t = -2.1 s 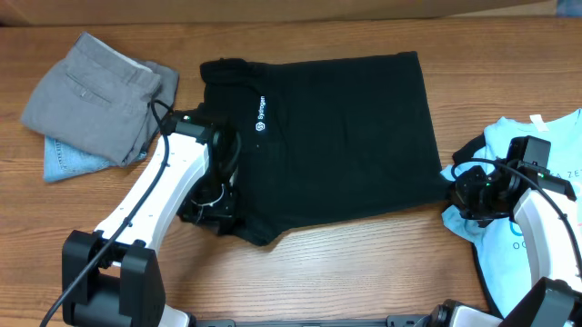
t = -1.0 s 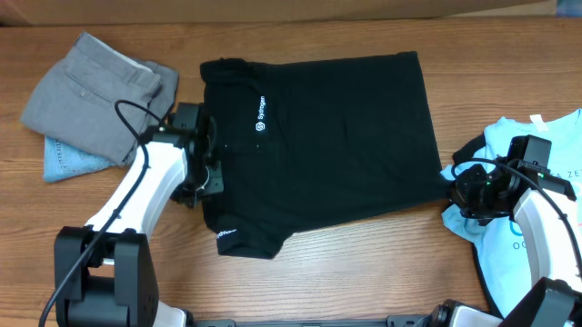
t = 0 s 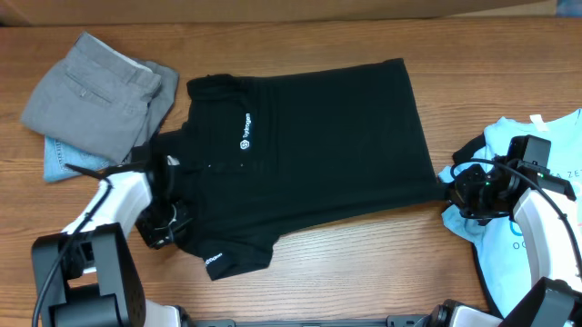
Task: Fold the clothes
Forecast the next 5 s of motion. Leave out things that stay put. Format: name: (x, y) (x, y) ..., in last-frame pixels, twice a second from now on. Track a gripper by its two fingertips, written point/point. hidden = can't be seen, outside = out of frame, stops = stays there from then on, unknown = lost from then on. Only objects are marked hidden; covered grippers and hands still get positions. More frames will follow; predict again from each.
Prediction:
robot's left gripper: (179, 239)/(180, 238) (177, 212)/(185, 208) (213, 229)/(226, 226) (215, 266)/(226, 262) (214, 276)/(231, 267) (227, 291)/(228, 291) (220, 309)/(220, 309) (216, 305)/(217, 305) (216, 303)/(217, 302) stops
robot's right gripper: (447, 195)/(448, 195) (447, 196)/(448, 197) (447, 197)/(448, 198) (441, 186)/(456, 205) (441, 186)/(456, 205) (441, 186)/(456, 205) (442, 184)/(456, 203) (442, 198)/(453, 213) (437, 215)/(449, 231) (431, 217)/(437, 227) (444, 220)/(446, 224)

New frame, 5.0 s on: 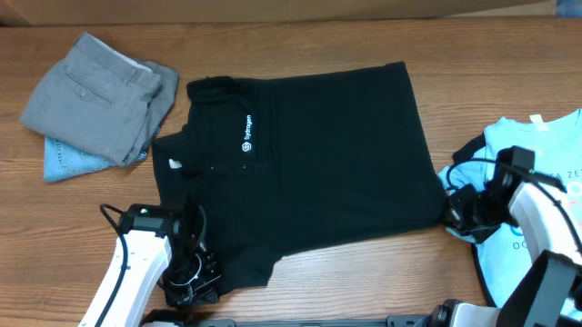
black polo shirt: (293, 173) (294, 163) (295, 153) (297, 145) (299, 142) stops
robot's left gripper: (215, 300)/(216, 300) (203, 268)/(203, 268) (196, 236)/(196, 236) (198, 198)/(198, 198) (200, 178)/(200, 178) (199, 159)/(200, 159) (179, 176)/(203, 167) (212, 181)/(225, 179) (234, 176)/(247, 175) (247, 178)/(247, 178) (241, 171)/(251, 171)
robot's right gripper: (442, 221)/(445, 225) (450, 215)/(452, 217) (447, 185)/(447, 185) (444, 166)/(444, 166) (435, 147)/(435, 148) (435, 143)/(437, 146) (426, 144)/(442, 165) (423, 154)/(440, 175) stops

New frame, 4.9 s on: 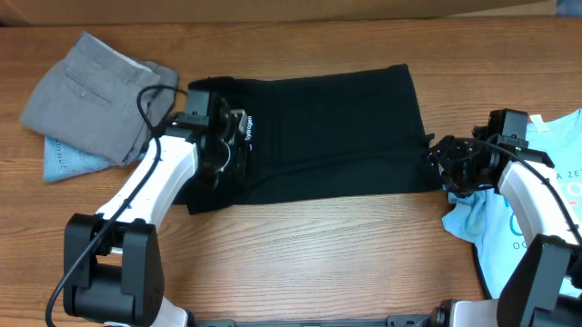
robot's left gripper: (244, 166)/(250, 166) (245, 177)/(259, 180) (246, 174)/(254, 176) (251, 178)/(251, 178) (249, 142)/(262, 146) (239, 159)/(252, 163) (263, 173)/(263, 173) (248, 131)/(250, 132) (252, 159)/(252, 160) (251, 145)/(251, 145) (232, 127)/(236, 127)

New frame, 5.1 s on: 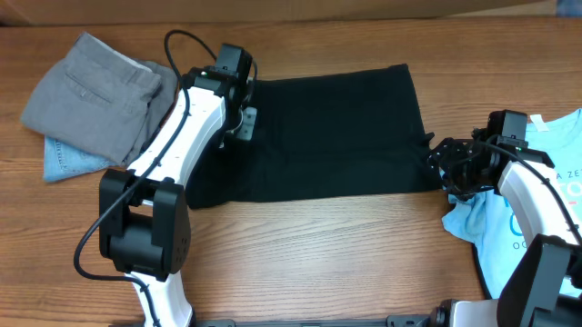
robot's left gripper: (232, 135)/(234, 135) (238, 154)/(239, 154) (218, 106)/(220, 106) (209, 138)/(218, 139) (232, 130)/(232, 130) (214, 109)/(226, 110) (194, 140)/(209, 139) (206, 162)/(220, 162) (207, 161)/(221, 160) (192, 182)/(205, 180) (187, 204)/(202, 200)
robot's right gripper: (422, 161)/(442, 181) (423, 160)/(444, 182) (423, 162)/(444, 184) (423, 162)/(444, 184) (423, 161)/(444, 183) (424, 161)/(445, 183) (428, 160)/(449, 184) (426, 159)/(447, 184) (427, 160)/(448, 183) (431, 164)/(451, 180) (427, 175)/(446, 190)

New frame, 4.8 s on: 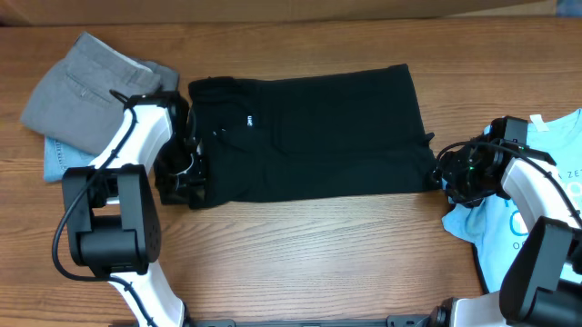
black polo shirt: (299, 140) (298, 141) (296, 142) (296, 142) (295, 144) (292, 147) (289, 149) (286, 151) stops
robot's left gripper: (189, 199)/(203, 197) (192, 204)/(193, 204) (187, 204)/(187, 204) (187, 204)/(187, 204) (187, 204)/(187, 204) (173, 208)/(173, 208) (159, 198)/(161, 198) (157, 200)/(159, 199) (153, 201)/(161, 198) (148, 200)/(165, 195) (149, 199)/(165, 195)
robot's right gripper: (427, 176)/(446, 192) (426, 169)/(444, 183) (417, 174)/(435, 185) (422, 181)/(443, 193) (428, 193)/(429, 194) (438, 198)/(447, 205) (411, 168)/(428, 178) (413, 172)/(413, 172) (406, 162)/(423, 173) (403, 198)/(413, 205) (423, 211)/(423, 211)

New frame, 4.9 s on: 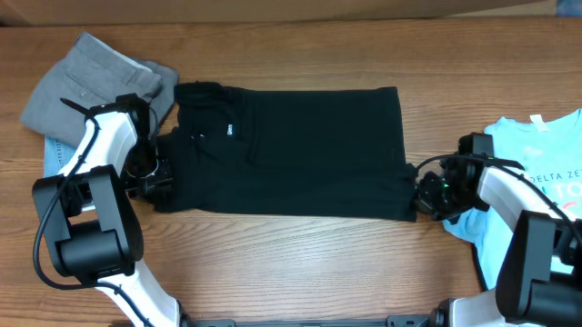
robot's left gripper: (149, 199)/(165, 195) (149, 200)/(164, 196) (159, 159)/(177, 155) (184, 153)/(205, 152) (184, 151)/(205, 150) (184, 151)/(205, 150) (184, 151)/(205, 150) (184, 151)/(205, 150) (184, 151)/(206, 150) (184, 151)/(205, 150) (176, 102)/(204, 102)
robot's right gripper: (416, 209)/(416, 209) (429, 201)/(443, 213) (421, 174)/(441, 189) (414, 180)/(417, 182) (417, 158)/(432, 169) (417, 170)/(429, 178) (417, 173)/(426, 179) (418, 182)/(419, 183) (423, 159)/(426, 161) (418, 159)/(428, 165) (435, 95)/(453, 105)

